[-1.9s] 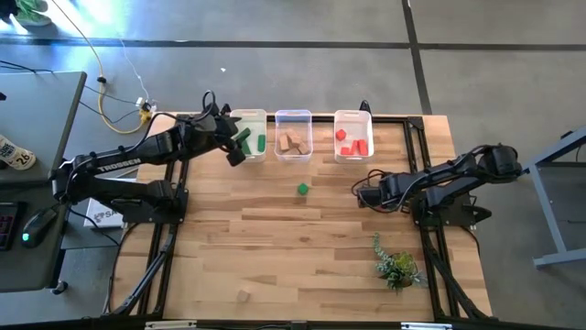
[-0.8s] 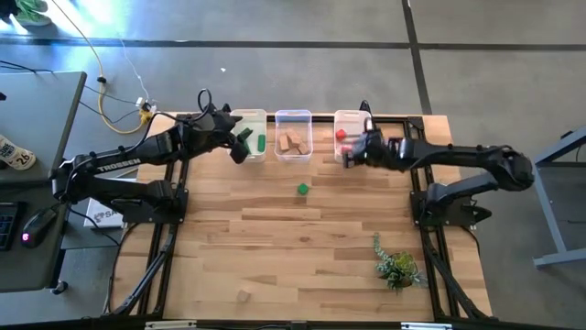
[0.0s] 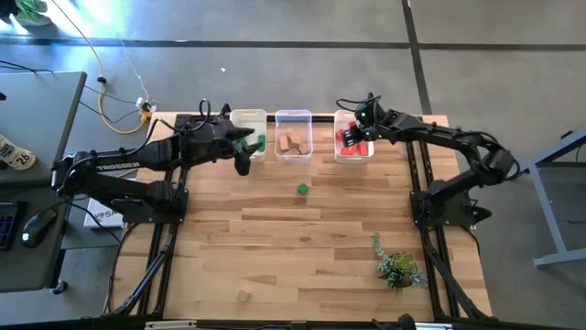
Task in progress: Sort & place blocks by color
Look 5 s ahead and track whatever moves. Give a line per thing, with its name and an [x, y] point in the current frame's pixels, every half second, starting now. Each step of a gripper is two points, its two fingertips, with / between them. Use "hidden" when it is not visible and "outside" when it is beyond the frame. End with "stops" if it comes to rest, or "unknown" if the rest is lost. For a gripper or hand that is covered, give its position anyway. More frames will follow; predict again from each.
robot's left gripper: [255, 131]/[263, 142] [260, 145]/[266, 157] [258, 160]/[264, 174] [255, 201]/[254, 217] [251, 238]/[245, 254] [249, 266]/[242, 282] [249, 283]/[242, 299] [250, 287]/[243, 304] [249, 287]/[242, 303] [249, 288]/[245, 298] [261, 267]/[258, 274]
robot's right gripper: [351, 132]/[355, 131] [349, 137]/[357, 133] [344, 129]/[353, 125] [334, 131]/[343, 127] [324, 148]/[333, 144] [321, 156]/[331, 151] [325, 162]/[334, 157] [330, 168]/[339, 162] [334, 170]/[344, 164] stops

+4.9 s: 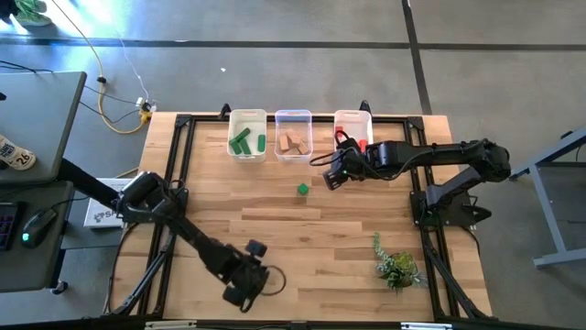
robot's left gripper: [257, 273]/[254, 280] [277, 234]/[274, 240] [286, 192]/[285, 198] [293, 164]/[293, 169] [289, 138]/[291, 144] [287, 130]/[290, 139] [278, 123]/[283, 133] [258, 112]/[264, 123] [243, 119]/[249, 128] stops
robot's right gripper: [334, 171]/[344, 165] [334, 170]/[344, 165] [336, 162]/[346, 157] [336, 150]/[346, 146] [317, 148]/[324, 142] [300, 172]/[306, 165] [298, 185]/[304, 178] [298, 187]/[306, 181] stops

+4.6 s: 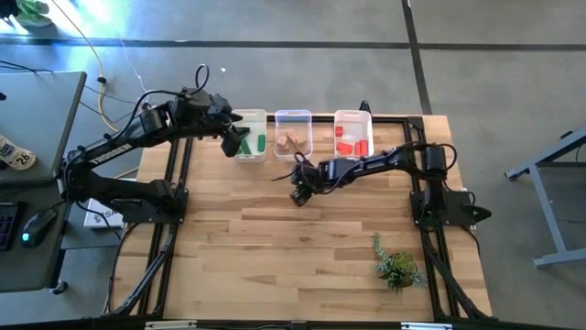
green cube: hidden hidden hidden hidden [261, 139] [257, 127] [252, 110] [251, 108] [249, 107] stops
robot's left gripper: [243, 119]/[249, 129] [242, 119]/[249, 128] [237, 122]/[243, 132] [237, 126]/[242, 137] [240, 127]/[242, 140] [241, 121]/[245, 134] [244, 108]/[249, 121] [247, 101]/[252, 114] [248, 99]/[253, 113] [250, 102]/[253, 110] [244, 105]/[246, 112]
robot's right gripper: [301, 190]/[308, 184] [301, 190]/[305, 186] [279, 178]/[282, 175] [260, 158]/[262, 154] [260, 148]/[262, 145] [257, 130]/[258, 128] [252, 111]/[253, 110] [251, 110]/[253, 110] [248, 111]/[249, 111] [247, 111]/[249, 110] [250, 103]/[253, 102]

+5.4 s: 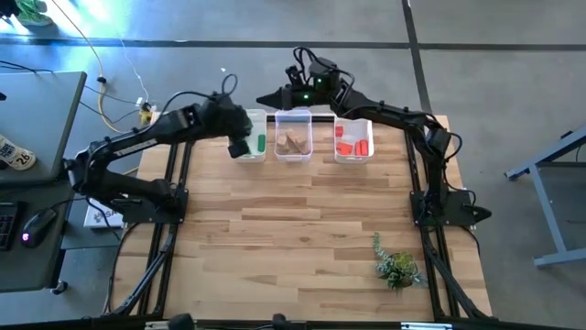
robot's left gripper: [246, 120]/[248, 126] [253, 129]/[256, 136] [251, 125]/[256, 132] [252, 125]/[257, 133] [233, 136]/[236, 144] [230, 154]/[232, 162] [232, 162]/[233, 170] stops
robot's right gripper: [257, 100]/[258, 99] [259, 107]/[259, 106] [266, 114]/[265, 113] [264, 129]/[261, 126] [249, 138]/[249, 134] [239, 151]/[238, 146] [253, 149]/[250, 142] [330, 135]/[332, 121] [367, 155]/[369, 143] [365, 170]/[367, 160] [359, 179]/[361, 170]

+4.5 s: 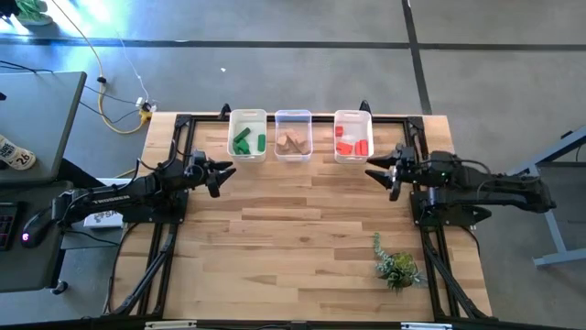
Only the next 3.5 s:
robot's right gripper: [365, 170]/[367, 160] [359, 179]/[361, 170] [359, 180]/[361, 172] [359, 185]/[362, 178] stops

